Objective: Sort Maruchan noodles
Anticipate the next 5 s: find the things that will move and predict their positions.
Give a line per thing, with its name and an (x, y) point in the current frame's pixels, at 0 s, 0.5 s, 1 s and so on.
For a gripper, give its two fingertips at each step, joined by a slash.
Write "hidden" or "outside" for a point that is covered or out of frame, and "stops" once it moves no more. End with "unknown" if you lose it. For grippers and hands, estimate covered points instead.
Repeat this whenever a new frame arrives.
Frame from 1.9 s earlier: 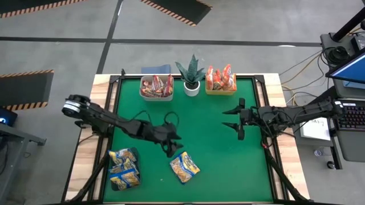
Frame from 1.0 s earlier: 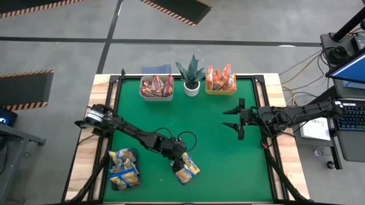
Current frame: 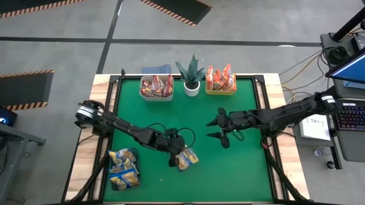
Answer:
blue and yellow noodle packet: (185, 158) (186, 145) (188, 142) (189, 140) (192, 135) (195, 132) (198, 130) (200, 129) (191, 127) (163, 136) (141, 159)
robot's left gripper: (184, 150)/(184, 150) (184, 140)/(184, 140) (187, 138)/(187, 138) (188, 137)/(188, 141) (187, 128)/(188, 137) (194, 122)/(198, 132) (198, 123)/(201, 130) (200, 126)/(200, 127) (190, 124)/(191, 124) (155, 127)/(155, 127) (142, 152)/(142, 152)
robot's right gripper: (207, 134)/(207, 126) (194, 141)/(193, 131) (187, 142)/(187, 134) (189, 140)/(189, 139) (197, 134)/(196, 133) (203, 129)/(203, 128) (203, 129)/(203, 128) (203, 130)/(203, 126) (211, 129)/(210, 120) (219, 123)/(218, 114) (218, 118)/(219, 109)

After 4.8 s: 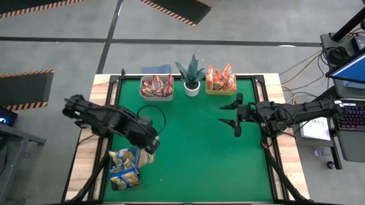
blue and yellow noodle packet: (144, 155) (135, 164) (131, 167) (132, 167) (132, 167) (133, 166) stops
robot's left gripper: (147, 143)/(147, 143) (136, 156)/(137, 156) (129, 160)/(129, 160) (129, 158)/(129, 158) (130, 159)/(130, 159) (128, 154)/(130, 156) (142, 155)/(144, 157) (143, 169)/(144, 170) (139, 174)/(139, 174) stops

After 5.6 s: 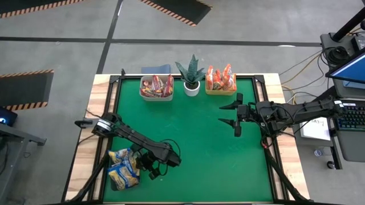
robot's left gripper: (136, 167)/(136, 167) (141, 170)/(141, 170) (149, 169)/(149, 169) (139, 163)/(139, 163) (135, 165)/(135, 165) (137, 167)/(137, 167) (156, 153)/(156, 153) (165, 134)/(165, 134) (159, 124)/(159, 124) (149, 115)/(149, 115) (143, 109)/(143, 109)
robot's right gripper: (218, 118)/(219, 109) (218, 118)/(219, 109) (218, 119)/(219, 109) (217, 119)/(218, 109) (217, 119)/(218, 109) (217, 119)/(218, 109) (218, 120)/(218, 110) (225, 119)/(225, 110) (233, 122)/(233, 112) (235, 124)/(234, 115) (234, 123)/(234, 116)

